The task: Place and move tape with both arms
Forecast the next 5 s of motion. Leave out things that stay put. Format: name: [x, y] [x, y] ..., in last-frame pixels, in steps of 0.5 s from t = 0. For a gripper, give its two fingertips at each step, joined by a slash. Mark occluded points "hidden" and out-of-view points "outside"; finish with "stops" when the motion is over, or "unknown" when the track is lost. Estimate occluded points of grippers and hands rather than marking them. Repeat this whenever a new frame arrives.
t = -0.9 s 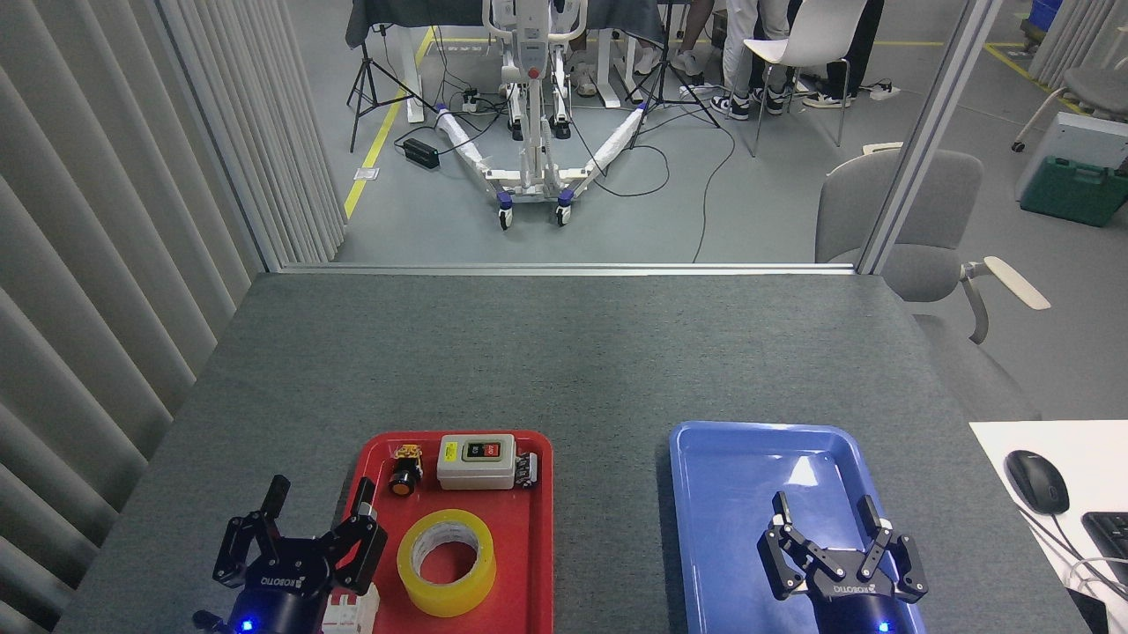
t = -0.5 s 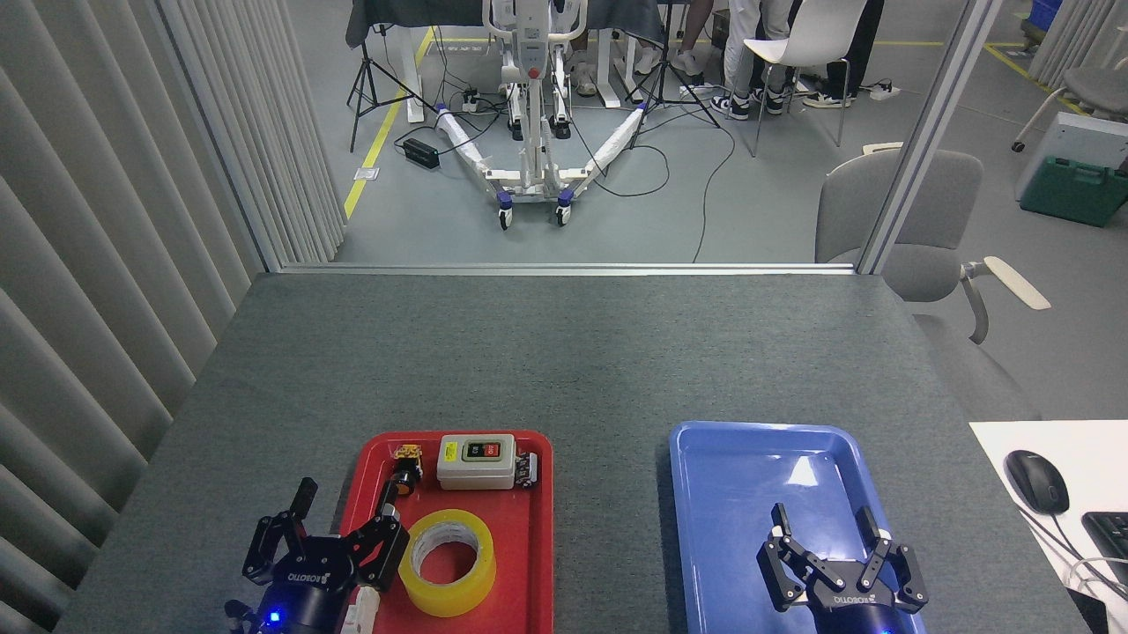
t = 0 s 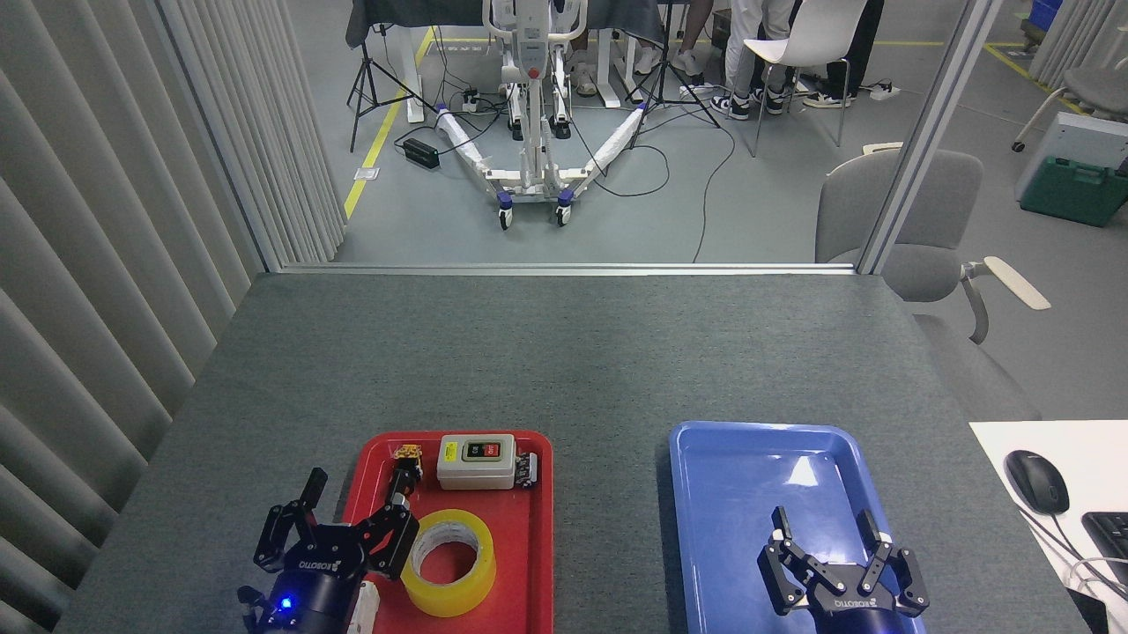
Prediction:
yellow tape roll: [446, 562] [446, 562] [446, 562] [446, 562] [446, 562] [445, 562] [445, 560] [488, 539] [637, 502] [668, 533] [690, 556]
robot's left gripper: [322, 467]/[396, 468] [321, 456]/[395, 459] [337, 453]/[407, 454] [377, 483]/[442, 492] [380, 506]/[444, 516] [387, 525]/[443, 535] [404, 559]/[404, 559] [466, 512]/[466, 512] [638, 494]/[638, 494] [663, 515]/[663, 515] [682, 546]/[682, 546]
robot's right gripper: [859, 511]/[780, 509] [864, 507]/[785, 507] [868, 508]/[788, 507] [870, 509]/[791, 508] [872, 503]/[791, 503] [871, 507]/[790, 507] [869, 508]/[789, 508] [866, 511]/[786, 511] [843, 517]/[765, 528] [778, 548]/[723, 617] [705, 574]/[677, 618]

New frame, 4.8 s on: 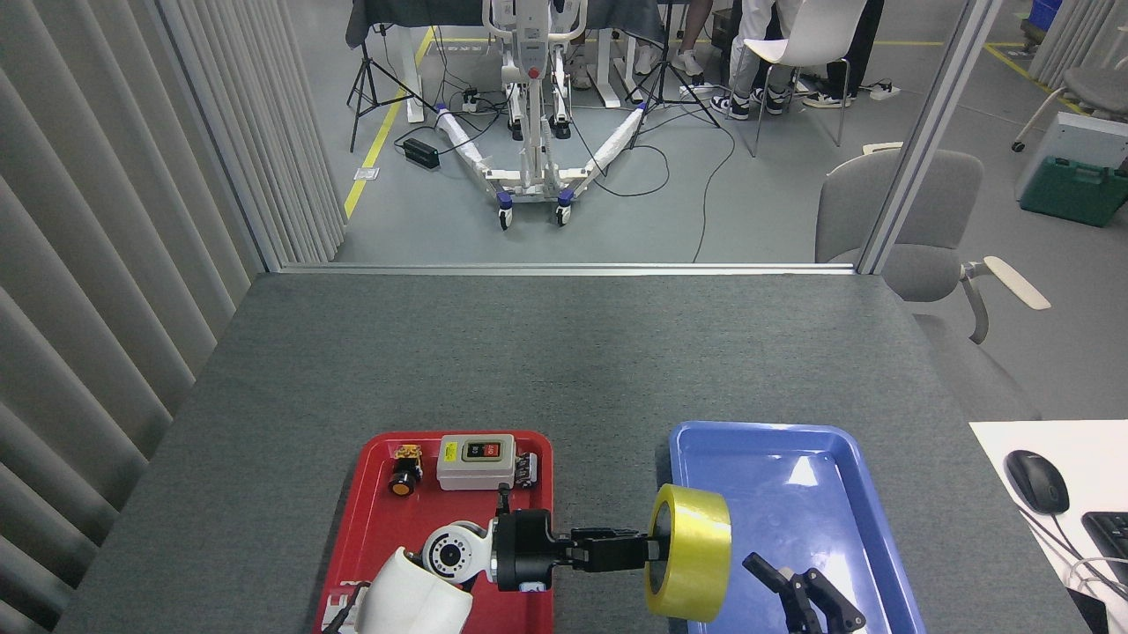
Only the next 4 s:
yellow tape roll: [687, 553] [696, 561] [740, 558] [822, 511] [815, 535] [806, 557] [797, 565] stops
robot's left gripper: [679, 541]/[679, 541] [682, 547]/[688, 551] [659, 527]/[674, 542] [520, 479]/[542, 478] [454, 486]/[515, 506] [368, 449]/[442, 465] [391, 432]/[467, 450] [414, 445]/[488, 466] [407, 420]/[482, 440]
robot's right gripper: [740, 557]/[693, 627] [684, 600]/[684, 600] [711, 590]/[711, 590] [783, 523]/[783, 523] [799, 541]/[799, 541] [814, 552]/[744, 555] [864, 479]/[790, 478] [894, 498]/[811, 500] [889, 509]/[808, 507]

